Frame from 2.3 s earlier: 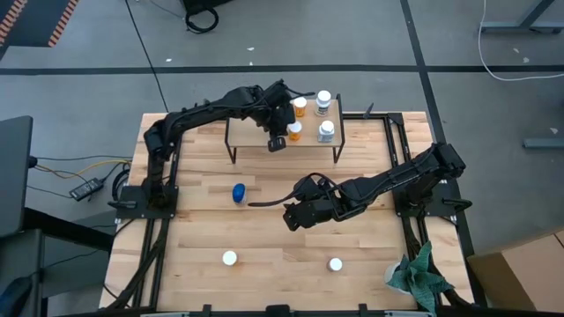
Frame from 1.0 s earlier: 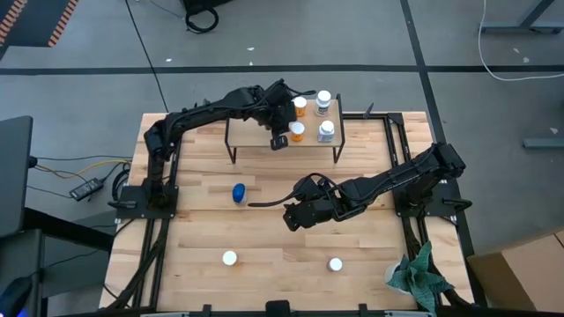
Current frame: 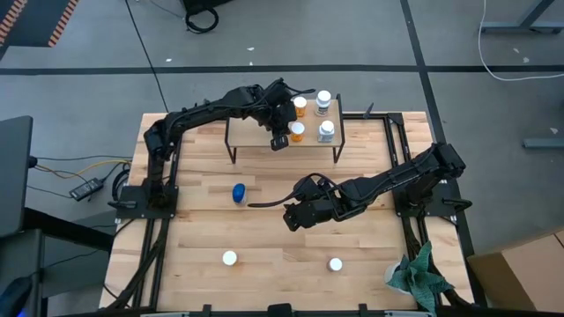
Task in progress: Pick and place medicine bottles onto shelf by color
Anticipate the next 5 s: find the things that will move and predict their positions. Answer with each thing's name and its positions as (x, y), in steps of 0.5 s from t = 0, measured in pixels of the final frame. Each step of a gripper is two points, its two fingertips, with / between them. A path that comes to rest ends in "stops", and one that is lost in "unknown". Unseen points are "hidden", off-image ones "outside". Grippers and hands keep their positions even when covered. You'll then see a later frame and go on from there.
blue-capped white bottle: (239, 194) (239, 194) (239, 194) (239, 194) (239, 194) (239, 194) (239, 194) (239, 194) (239, 195) (242, 195) (248, 181)
robot's left gripper: (289, 132)/(290, 133) (289, 133)/(290, 133) (258, 146)/(258, 146) (242, 157)/(248, 167) (230, 174)/(242, 186) (226, 187)/(243, 196) (228, 190)/(246, 197) (232, 189)/(248, 196) (234, 189)/(247, 195) (237, 194)/(247, 198) (250, 168)/(258, 175)
robot's right gripper: (285, 205)/(296, 195) (285, 205)/(296, 195) (286, 205)/(297, 195) (289, 203)/(302, 197) (321, 183)/(334, 177) (331, 161)/(344, 154) (330, 156)/(342, 150) stops

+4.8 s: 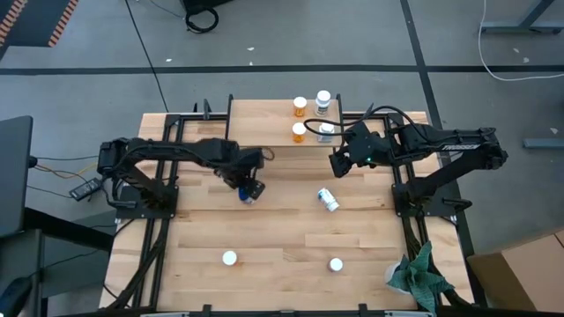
blue-capped white bottle: (246, 194) (251, 162) (257, 130) (261, 105) (264, 107) (266, 108) (266, 108) (266, 109) (266, 109) hidden (266, 109)
robot's left gripper: (244, 187)/(253, 193) (247, 134)/(253, 143) (251, 109)/(257, 119) (257, 104)/(264, 113) (263, 99)/(269, 108) (263, 101)/(270, 110) (263, 100)/(271, 110) (264, 97)/(272, 107) (258, 100)/(266, 110) (285, 151)/(286, 164) (323, 181)/(321, 194)
robot's right gripper: (330, 157)/(342, 150) (330, 157)/(342, 150) (329, 156)/(342, 149) (329, 156)/(342, 149) (330, 153)/(342, 147) (330, 153)/(342, 146) (330, 153)/(342, 146) (330, 153)/(342, 146) (330, 153)/(342, 146) (340, 176)/(352, 168) (351, 204)/(363, 197)

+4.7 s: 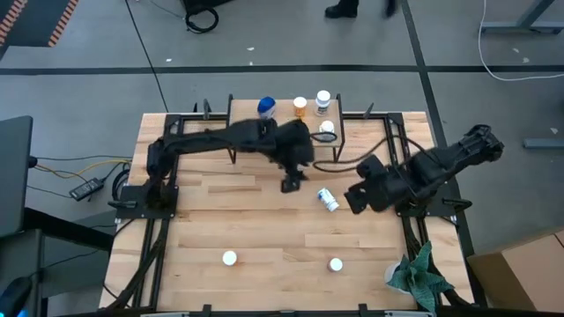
robot's left gripper: (307, 166)/(307, 179) (321, 186)/(319, 199) (307, 182)/(307, 194) (271, 158)/(273, 169) (261, 125)/(268, 134) (257, 114)/(267, 123) (258, 112)/(268, 121) (259, 105)/(267, 116) (257, 96)/(266, 108) (263, 105)/(272, 118) (262, 119)/(270, 132)
robot's right gripper: (345, 194)/(356, 186) (352, 205)/(364, 200) (347, 212)/(359, 205) (339, 216)/(350, 206) (332, 214)/(345, 203) (331, 212)/(345, 202) (332, 214)/(345, 203) (332, 214)/(346, 203) (332, 212)/(345, 200) (327, 213)/(340, 201) (327, 206)/(339, 197)

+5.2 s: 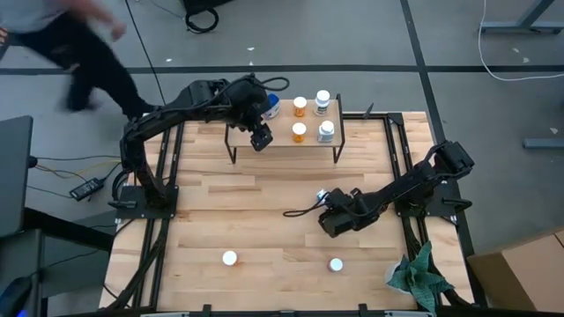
white bottle with blue label: (327, 201) (309, 203) (290, 174) (289, 165) (290, 164) (294, 158) (290, 151) (276, 143) (271, 138) (270, 136) (268, 133)
robot's left gripper: (262, 120)/(270, 132) (264, 124)/(271, 135) (275, 135)/(281, 147) (277, 138)/(284, 150) (278, 139)/(285, 151) (281, 142)/(287, 154) (273, 132)/(280, 144) (255, 121)/(262, 130) (252, 117)/(259, 126) (254, 122)/(261, 131) (245, 118)/(252, 127)
robot's right gripper: (328, 209)/(335, 203) (314, 212)/(320, 204) (295, 187)/(301, 177) (292, 175)/(297, 165) (292, 168)/(297, 158) (293, 159)/(299, 150) (292, 154)/(297, 145) (276, 141)/(282, 133) (268, 135)/(274, 127) (267, 127)/(273, 119) (264, 126)/(271, 118)

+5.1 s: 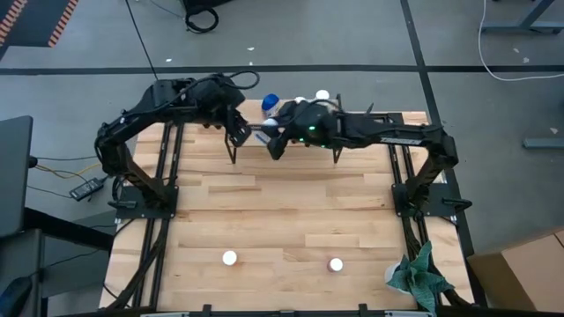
robot's left gripper: (241, 115)/(248, 124) (233, 113)/(240, 121) (235, 111)/(242, 119) (235, 112)/(243, 120) (235, 113)/(243, 120) (235, 113)/(243, 120) (235, 113)/(243, 120) (235, 113)/(243, 120) (240, 113)/(248, 120) (257, 123)/(264, 131) (281, 126)/(285, 136)
robot's right gripper: (263, 128)/(269, 120) (265, 130)/(272, 122) (267, 127)/(274, 119) (264, 132)/(271, 124) (266, 130)/(273, 122) (266, 129)/(274, 120) (266, 127)/(273, 119) (263, 125)/(271, 117) (267, 116)/(275, 107) (296, 148)/(302, 138) (318, 184)/(326, 173)

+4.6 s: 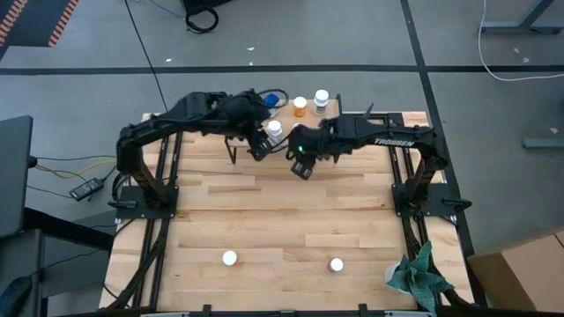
robot's left gripper: (262, 126)/(268, 135) (281, 125)/(285, 134) (281, 123)/(285, 132) (277, 125)/(280, 134) (275, 122)/(279, 131) (275, 122)/(279, 131) (271, 119)/(276, 128) (250, 164)/(254, 175) (222, 205)/(221, 220) (224, 217)/(223, 232) (227, 236)/(225, 251)
robot's right gripper: (300, 156)/(307, 146) (318, 189)/(326, 179) (320, 200)/(329, 190) (320, 197)/(328, 187) (319, 195)/(328, 185) (319, 193)/(327, 183) (318, 189)/(327, 179) (317, 186)/(326, 176) (329, 168)/(337, 156) (355, 177)/(356, 162) (363, 217)/(361, 202)

